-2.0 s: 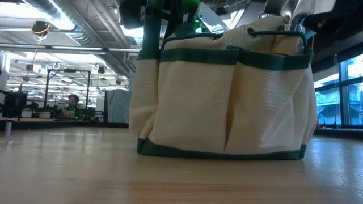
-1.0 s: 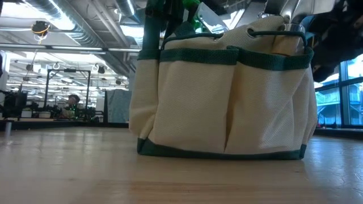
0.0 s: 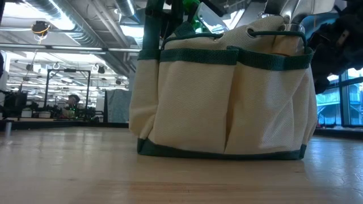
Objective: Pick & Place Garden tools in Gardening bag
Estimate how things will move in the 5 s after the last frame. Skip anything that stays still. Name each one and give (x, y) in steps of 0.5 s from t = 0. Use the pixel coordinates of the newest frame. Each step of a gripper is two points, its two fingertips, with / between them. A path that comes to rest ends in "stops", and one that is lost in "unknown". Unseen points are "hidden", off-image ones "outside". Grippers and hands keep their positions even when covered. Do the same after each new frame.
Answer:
left gripper: (223, 14)/(185, 18) (226, 14)/(190, 17) (226, 12)/(192, 14) outside outside outside (115, 26)/(114, 28) (104, 30)/(103, 33) (100, 37)/(100, 40) (99, 46)/(98, 48) (99, 48)/(98, 50)

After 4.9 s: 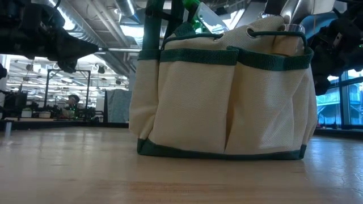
right gripper: (277, 71)/(278, 74) (277, 71)/(278, 74) (277, 71)/(278, 74) (277, 71)/(278, 74) (277, 67)/(279, 70) (279, 55)/(281, 58) (281, 55)/(283, 59) stops

